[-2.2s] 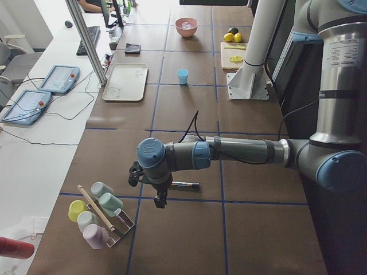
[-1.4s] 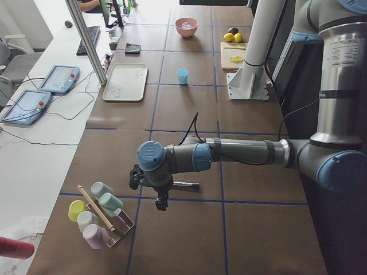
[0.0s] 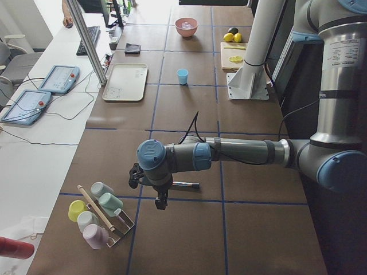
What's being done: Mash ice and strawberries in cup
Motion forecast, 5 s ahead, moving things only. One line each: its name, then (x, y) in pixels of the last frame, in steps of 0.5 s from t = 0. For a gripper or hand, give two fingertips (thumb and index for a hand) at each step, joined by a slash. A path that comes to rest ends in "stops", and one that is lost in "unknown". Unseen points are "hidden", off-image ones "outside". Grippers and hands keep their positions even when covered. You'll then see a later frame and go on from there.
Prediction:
hand on the right: (72, 23)/(68, 26) (73, 22)/(69, 25) (73, 21)/(71, 24) (76, 21)/(74, 24) (86, 23)/(86, 29) (94, 25)/(95, 32) outside outside outside outside outside
robot's right gripper: (180, 8)/(180, 4) (182, 21)/(184, 16) (185, 27)/(187, 22) (187, 29)/(188, 24) (188, 30)/(189, 26) (188, 31)/(190, 27) (189, 30)/(189, 29) (188, 23)/(188, 22) (179, 26)/(179, 25) (179, 50)/(180, 48) (181, 71)/(181, 69)

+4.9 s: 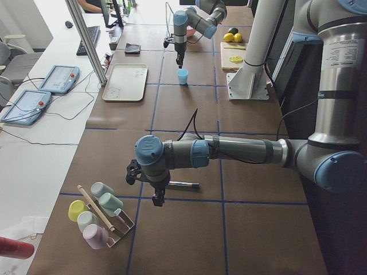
robot's left gripper: (163, 202)/(167, 180) (163, 201)/(167, 180) (162, 201)/(167, 180) (162, 201)/(166, 180) (161, 199)/(166, 178) (161, 196)/(165, 174) (161, 192)/(165, 171) (161, 190)/(165, 169) (161, 187)/(165, 167) stops
robot's right gripper: (180, 69)/(181, 67) (181, 73)/(182, 71) (181, 73)/(183, 70) (180, 74)/(183, 67) (176, 62)/(180, 56) (176, 34)/(178, 29) (181, 20)/(181, 14) (185, 20)/(185, 14) (186, 23)/(186, 18) (187, 25)/(187, 21) (188, 27)/(187, 23)

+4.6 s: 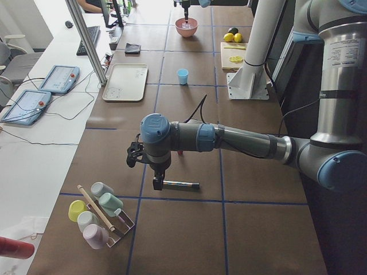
robot's right gripper: (187, 25)/(187, 21) (188, 28)/(187, 24) (188, 29)/(187, 25) (188, 29)/(188, 25) (187, 27)/(187, 25) (188, 20)/(187, 18) (180, 25)/(180, 24) (182, 46)/(182, 45) (181, 64)/(181, 62) (181, 70)/(181, 68) (182, 71)/(182, 69)

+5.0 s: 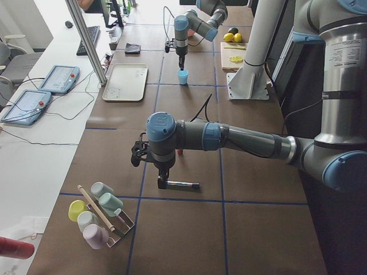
robot's left gripper: (165, 186)/(168, 165) (165, 186)/(168, 165) (165, 185)/(168, 165) (164, 184)/(167, 164) (164, 181)/(167, 161) (163, 179)/(167, 158) (163, 178)/(167, 158) (164, 177)/(168, 157) (169, 174)/(171, 154) stops
robot's right gripper: (182, 71)/(182, 69) (182, 72)/(182, 69) (181, 72)/(182, 64) (171, 56)/(174, 49) (171, 32)/(173, 27) (173, 20)/(175, 14) (180, 19)/(181, 14) (181, 23)/(182, 17) (182, 26)/(182, 22) (183, 30)/(184, 25) (184, 30)/(185, 25)

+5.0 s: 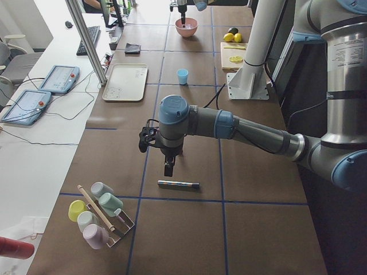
robot's right gripper: (184, 30)/(185, 25) (184, 30)/(185, 25) (184, 29)/(184, 25) (184, 28)/(184, 27) (183, 19)/(183, 18) (178, 17)/(179, 16) (182, 39)/(182, 37) (185, 61)/(185, 59) (184, 69)/(184, 67) (183, 71)/(183, 69) (182, 71)/(182, 69)

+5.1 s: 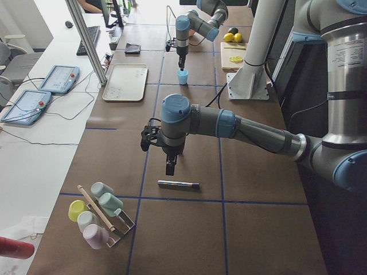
red strawberry: hidden hidden hidden (180, 152) (180, 152) hidden hidden hidden hidden (180, 147) (179, 135)
robot's left gripper: (171, 173)/(173, 153) (171, 173)/(173, 153) (169, 169)/(172, 149) (170, 149)/(171, 132) (180, 139)/(179, 124) (178, 147)/(177, 133) (177, 154)/(176, 140) (178, 157)/(177, 143) (179, 156)/(178, 144) (181, 155)/(180, 147) (181, 151)/(181, 147)
robot's right gripper: (182, 72)/(182, 69) (181, 72)/(182, 68) (177, 70)/(179, 62) (169, 58)/(172, 52) (166, 35)/(168, 29) (168, 17)/(168, 11) (176, 11)/(175, 6) stops

